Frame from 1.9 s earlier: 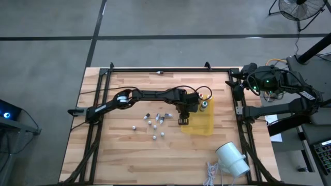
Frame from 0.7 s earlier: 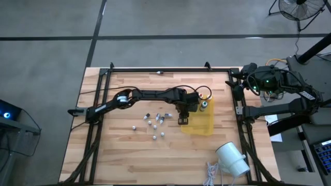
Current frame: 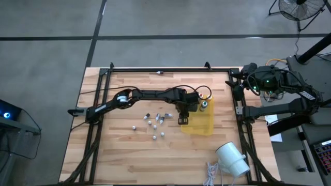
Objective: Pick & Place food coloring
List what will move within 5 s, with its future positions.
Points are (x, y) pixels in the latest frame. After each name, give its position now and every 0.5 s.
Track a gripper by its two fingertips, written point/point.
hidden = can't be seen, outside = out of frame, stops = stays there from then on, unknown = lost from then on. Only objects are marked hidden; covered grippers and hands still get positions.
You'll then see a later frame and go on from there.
robot's left gripper: (187, 114)/(187, 116) (187, 114)/(187, 116) (187, 114)/(187, 116) (186, 112)/(186, 117) (188, 110)/(188, 115) (188, 102)/(188, 108) (186, 104)/(186, 104) (184, 101)/(184, 101) (178, 87)/(178, 87) (170, 76)/(170, 76) (160, 70)/(160, 70)

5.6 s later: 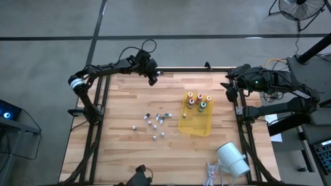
robot's left gripper: (159, 75)/(159, 75) (159, 72)/(160, 75) (159, 71)/(160, 76) (157, 71)/(158, 76) (157, 71)/(158, 76) (158, 73)/(158, 78) (158, 73)/(160, 78) (162, 76)/(163, 80) stops

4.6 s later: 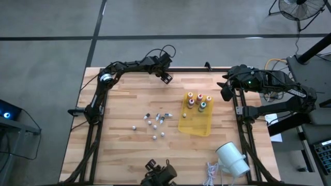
small red food coloring bottle: hidden hidden hidden (177, 81) hidden hidden hidden hidden (229, 93) stops
robot's left gripper: (161, 73)/(165, 76) (161, 75)/(164, 78) (162, 78)/(162, 78) (163, 77)/(163, 77) (165, 78)/(165, 78) (171, 79)/(171, 79) (175, 75)/(176, 75) (163, 78)/(163, 78) (157, 76)/(157, 76) stops
robot's right gripper: (217, 83)/(222, 78) (217, 83)/(222, 78) (217, 83)/(222, 78) (217, 83)/(222, 77) (219, 84)/(223, 79) (224, 90)/(228, 85) (218, 93)/(221, 86) (218, 86)/(221, 79) (222, 85)/(229, 83) (223, 93)/(231, 93) (224, 92)/(231, 94)

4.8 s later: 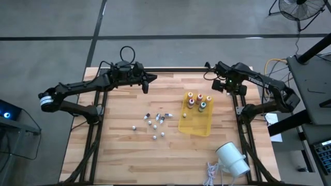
robot's right gripper: (223, 93)/(230, 95) (223, 93)/(229, 96) (222, 91)/(227, 95) (227, 92)/(232, 96) (229, 91)/(234, 95) (226, 90)/(230, 95) (225, 91)/(230, 95) (225, 90)/(229, 93) (226, 92)/(228, 93) (221, 91)/(223, 92) (210, 79)/(211, 79)

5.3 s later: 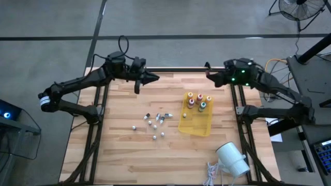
small red food coloring bottle: (209, 74) (201, 82) (190, 93) (179, 99) (168, 103) (164, 104) stops
robot's left gripper: (159, 78)/(159, 78) (156, 77)/(155, 79) (155, 75)/(152, 83) (161, 89)/(156, 98) (163, 96)/(158, 104) (162, 99)/(157, 107) (163, 98)/(158, 106) (167, 99)/(163, 106) (164, 97)/(160, 105) (163, 100)/(161, 105) (163, 100)/(162, 103)
robot's right gripper: (206, 76)/(207, 76) (201, 84)/(201, 83) (190, 97)/(190, 96) (179, 100)/(178, 100) (169, 105)/(169, 105) (165, 105)/(165, 105) (164, 104)/(164, 104) stops

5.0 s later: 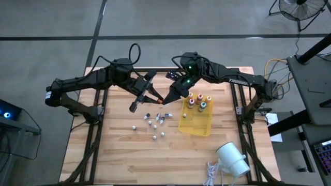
small red food coloring bottle: (162, 102) (162, 102) (162, 102) (160, 100) (153, 91) (149, 81) (151, 70) (154, 66) (157, 69) stops
robot's left gripper: (163, 100)/(162, 103) (163, 100)/(162, 103) (163, 100)/(162, 102) (160, 100)/(159, 102) (152, 88)/(151, 91) (149, 80)/(148, 82) (150, 66)/(150, 69) (153, 64)/(153, 66) (157, 67)/(156, 69) (156, 68)/(155, 69) (157, 70)/(156, 71)
robot's right gripper: (163, 103)/(163, 103) (163, 103)/(163, 103) (164, 102)/(164, 102) (165, 99)/(165, 98) (167, 96)/(166, 94) (167, 77)/(167, 73) (171, 68)/(172, 61) (171, 64)/(172, 57) (169, 74)/(170, 64) (161, 76)/(162, 67) (161, 75)/(162, 66)

